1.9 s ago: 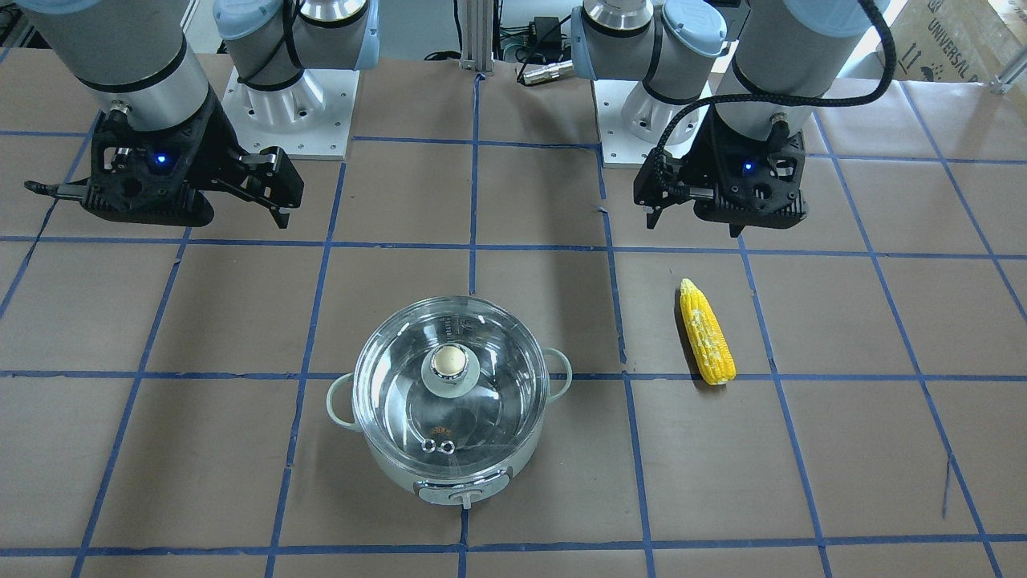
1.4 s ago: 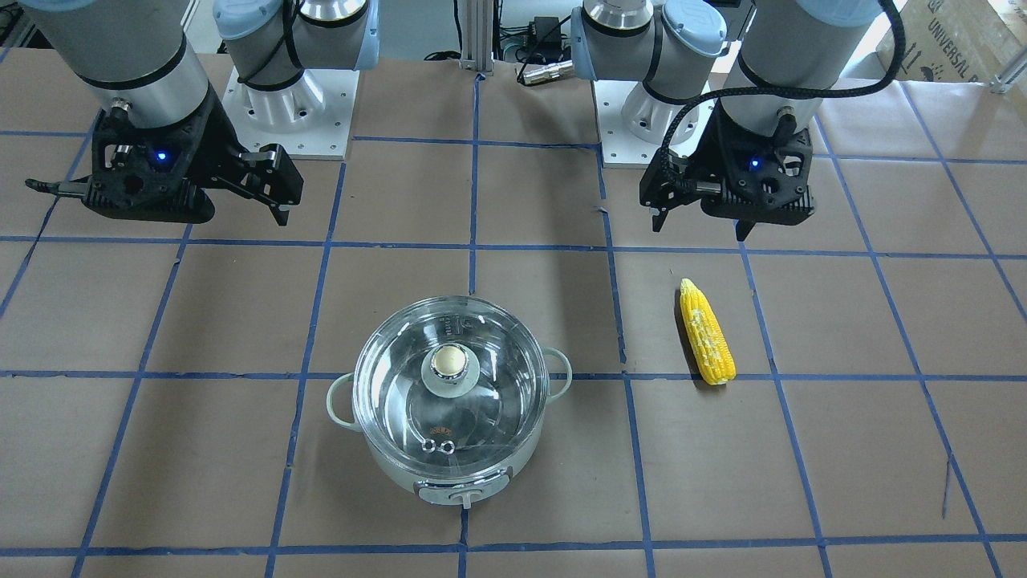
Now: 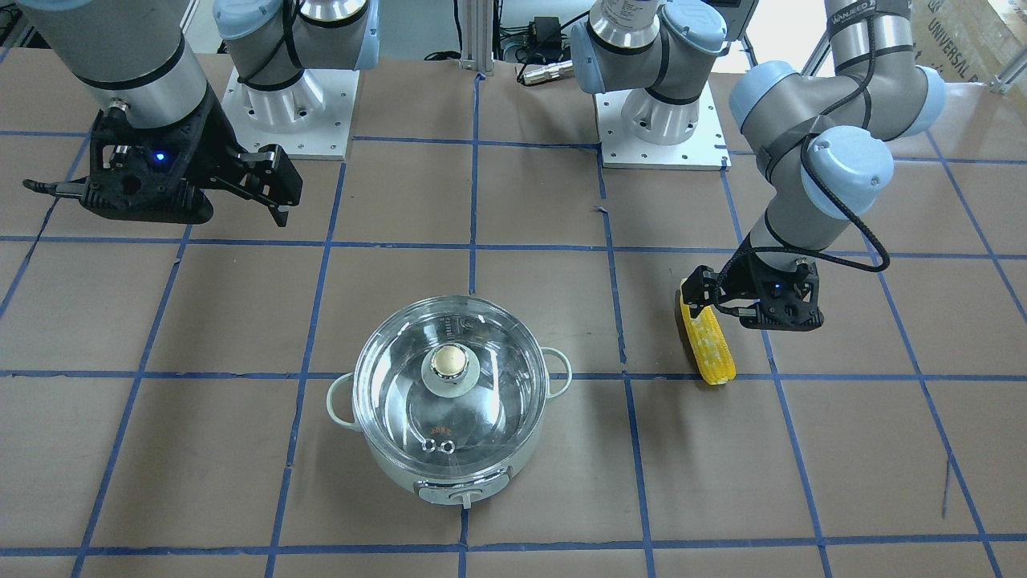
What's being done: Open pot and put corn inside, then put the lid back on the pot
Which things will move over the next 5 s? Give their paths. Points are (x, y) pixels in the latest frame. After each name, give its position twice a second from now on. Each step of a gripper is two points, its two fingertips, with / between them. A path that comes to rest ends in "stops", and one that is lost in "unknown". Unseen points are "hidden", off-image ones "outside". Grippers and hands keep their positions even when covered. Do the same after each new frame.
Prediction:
glass pot lid with knob: (449, 379) (449, 379) (449, 379) (449, 379) (449, 379) (449, 379) (449, 379) (449, 379) (449, 379) (437, 379) (418, 380)
yellow corn cob: (706, 332) (706, 332) (706, 332) (706, 332) (707, 333) (707, 333) (709, 327) (715, 287) (722, 248) (706, 216) (681, 188)
robot's left gripper: (754, 315)/(695, 312) (738, 324)/(682, 324) (735, 331)/(680, 330) (733, 336)/(679, 335) (735, 332)/(682, 332) (736, 334)/(687, 335) (724, 339)/(705, 340) (743, 314)/(732, 315) (747, 258)/(734, 258) (702, 201)/(689, 199) (687, 177)/(675, 175)
robot's right gripper: (281, 222)/(197, 217) (282, 222)/(197, 217) (282, 221)/(197, 216) (298, 222)/(213, 218) (416, 274)/(334, 270) (474, 332)/(398, 327) (487, 361)/(415, 358) (480, 368)/(409, 365) (476, 364)/(416, 361) (473, 363)/(435, 361) (457, 350)/(415, 348)

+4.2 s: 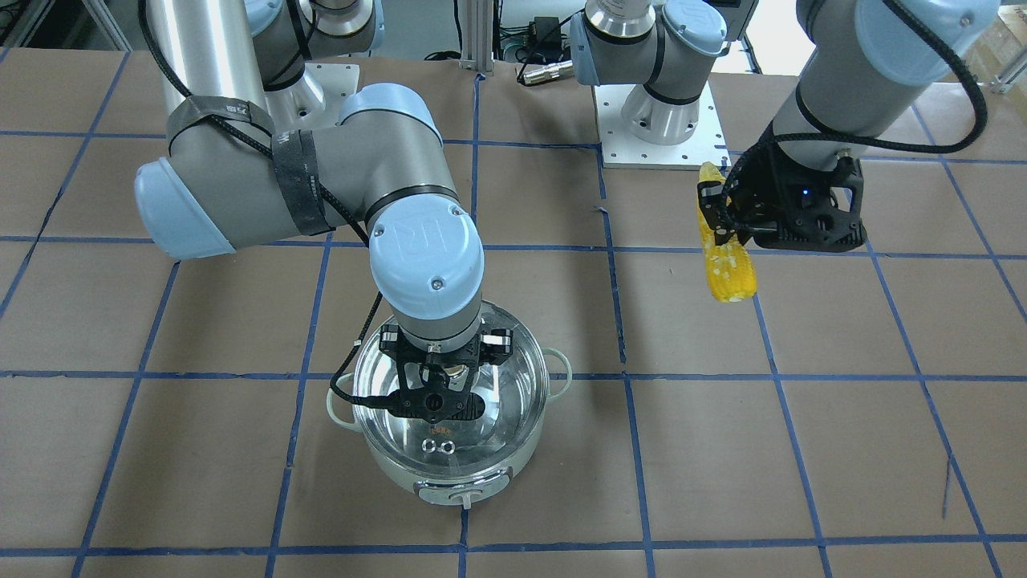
glass pot lid with knob: (449, 379) (431, 380) (405, 382) (271, 403) (190, 415) (189, 415) (189, 416) (188, 417) (188, 412) (188, 406) (223, 391)
yellow corn cob: (724, 236) (699, 208) (673, 183) (636, 200) (589, 224) (534, 267) (499, 327) (464, 387) (458, 400) stops
robot's left gripper: (734, 242)/(720, 241) (694, 186)/(683, 184) (683, 181)/(672, 178) (660, 198)/(649, 196) (600, 209)/(589, 208) (526, 269)/(515, 268) (478, 348)/(467, 347) (464, 390)/(452, 390) (482, 398)/(436, 396) (524, 391)/(448, 386) (606, 333)/(532, 322)
robot's right gripper: (474, 363)/(425, 361) (473, 362)/(434, 360) (426, 354)/(384, 351) (256, 382)/(211, 381) (199, 386)/(155, 387) (198, 386)/(154, 387) (198, 387)/(154, 389) (198, 389)/(154, 390) (198, 388)/(154, 389) (195, 382)/(149, 381) (258, 354)/(211, 351)

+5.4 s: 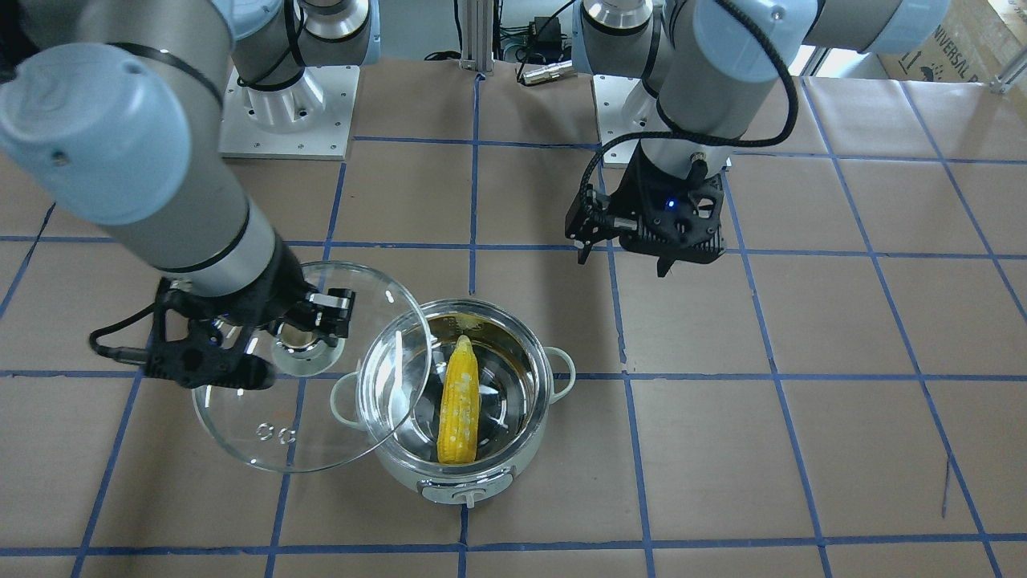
glass pot lid with knob: (311, 366) (401, 357) (427, 364) (445, 372) (461, 379) (465, 384) (459, 383) stops
robot's left gripper: (660, 266)/(587, 253) (671, 227)/(597, 213) (681, 219)/(607, 204) (715, 226)/(641, 213) (718, 227)/(645, 214) (734, 225)/(659, 216) (738, 222)/(663, 218) (740, 213)/(666, 215) (739, 214)/(665, 215) (739, 213)/(665, 214) (735, 203)/(661, 204)
robot's right gripper: (347, 335)/(302, 329) (429, 328)/(388, 323) (446, 348)/(407, 343) (464, 357)/(424, 353) (484, 361)/(445, 358) (485, 363)/(446, 360) (478, 364)/(440, 361) stops

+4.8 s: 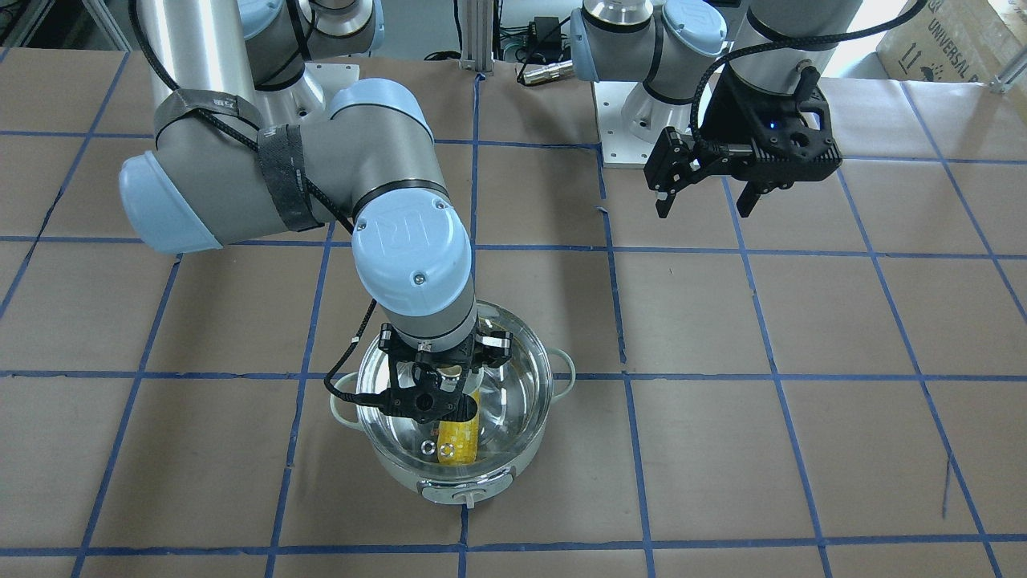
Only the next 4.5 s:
robot's left gripper: (737, 210)/(663, 211) (732, 194)/(658, 194) (728, 194)/(656, 195) (727, 197)/(654, 197) (726, 198)/(653, 198) (724, 201)/(652, 202) (722, 203)/(651, 204) (721, 208)/(650, 209) (714, 208)/(642, 206) (710, 209)/(639, 206)
robot's right gripper: (472, 365)/(434, 362) (472, 364)/(434, 361) (473, 363)/(432, 360) (478, 364)/(427, 359) (479, 375)/(418, 374) (480, 389)/(418, 385) (479, 391)/(418, 387) (479, 391)/(415, 386) (446, 365)/(373, 365) (317, 265)/(225, 271)

